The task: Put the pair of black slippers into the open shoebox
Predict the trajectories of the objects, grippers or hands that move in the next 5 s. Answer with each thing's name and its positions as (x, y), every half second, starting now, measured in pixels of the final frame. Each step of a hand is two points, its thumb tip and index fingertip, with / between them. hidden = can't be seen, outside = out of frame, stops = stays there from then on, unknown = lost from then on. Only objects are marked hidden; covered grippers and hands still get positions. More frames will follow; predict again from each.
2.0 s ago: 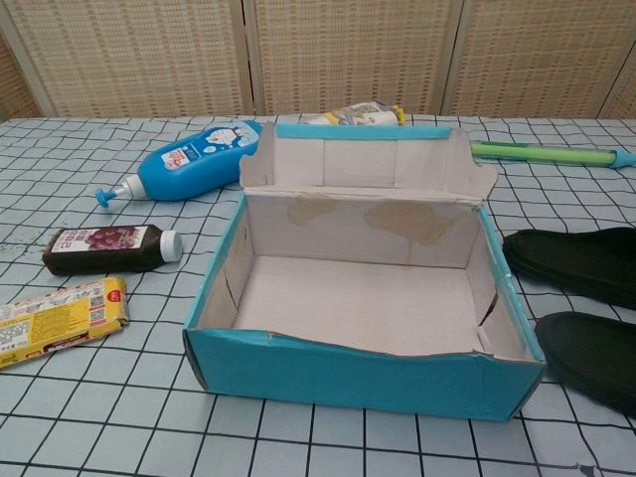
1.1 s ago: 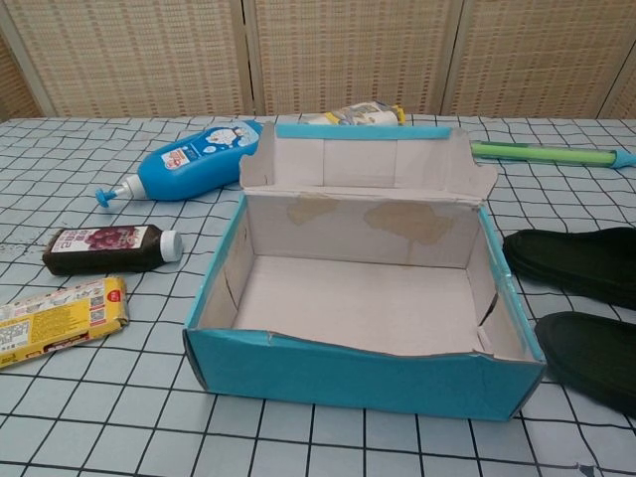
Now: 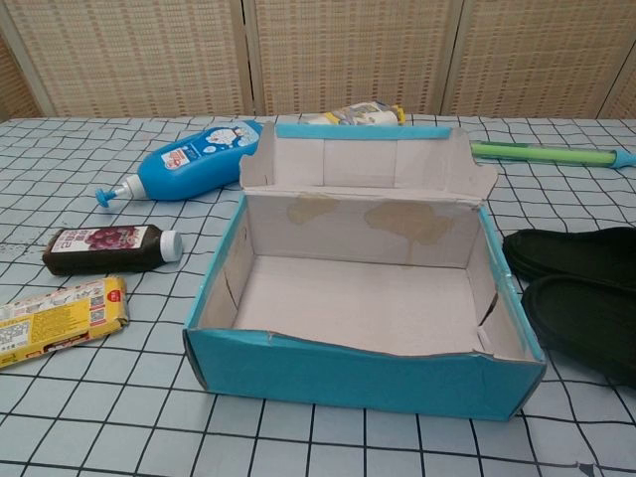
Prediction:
black slipper: (590, 325) (586, 244) (502, 245) (330, 248) (383, 309) (409, 325) (405, 328) (397, 327) (390, 331) stops
turquoise shoebox: (365, 281) (365, 281) (365, 281) (365, 281) (387, 288) (411, 290) (404, 289) (398, 289) (393, 293) stops
five-fingered robot hand: outside outside (574, 278)/(519, 173) (374, 279)/(338, 186) (421, 342)/(377, 257) (446, 356)/(393, 275) (449, 357)/(382, 263) (440, 342)/(373, 230) (436, 329)/(366, 209) (443, 319)/(366, 191) (628, 221)/(556, 120)

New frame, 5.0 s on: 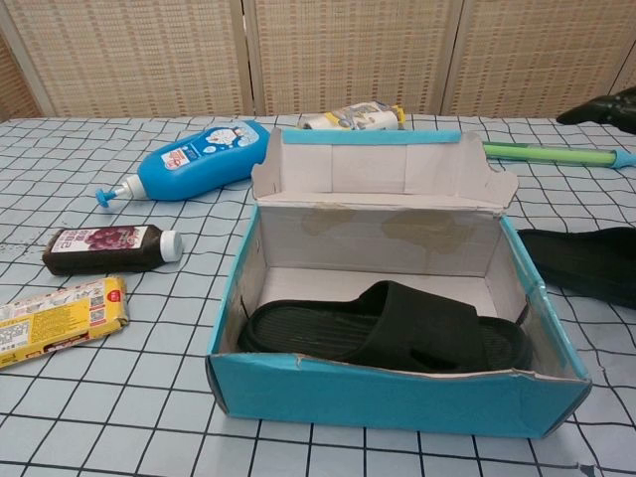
black slipper: (390, 331) (390, 331) (390, 331) (390, 331) (390, 331) (390, 331) (390, 331) (390, 331) (390, 331) (394, 330) (407, 328)
black slipper: (581, 262) (581, 262) (581, 262) (582, 263) (585, 267) (588, 269) (592, 200) (561, 111) (393, 179) (358, 216) (384, 247)
turquoise shoebox: (393, 293) (393, 293) (393, 293) (393, 293) (393, 293) (393, 293) (393, 293) (393, 293) (393, 293) (396, 291) (406, 285)
five-fingered robot hand: (628, 221)/(556, 120) outside outside (634, 303)/(614, 222) (634, 303)/(607, 236) outside outside outside (465, 202)/(393, 127) (411, 241)/(349, 175) (421, 276)/(366, 215)

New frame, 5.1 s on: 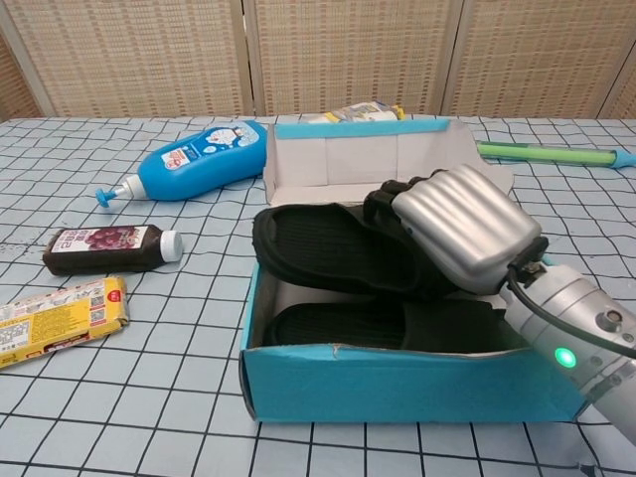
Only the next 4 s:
black slipper: (408, 328) (442, 329) (443, 336) (425, 356) (425, 357) (426, 357) (437, 356) (453, 358) (453, 358)
black slipper: (388, 251) (430, 263) (422, 264) (399, 262) (399, 262) (401, 264) (414, 278) (427, 277) (427, 277)
turquoise shoebox: (407, 284) (442, 285) (439, 290) (420, 301) (420, 301) (422, 301) (431, 300) (441, 300) (441, 300)
five-fingered robot hand: (422, 280)/(368, 221) (453, 295)/(398, 241) (455, 295)/(397, 231) (436, 300)/(377, 186) (392, 291)/(345, 196) (333, 256)/(320, 264) (339, 290)/(329, 296) (365, 275)/(351, 261) (554, 243)/(514, 178)

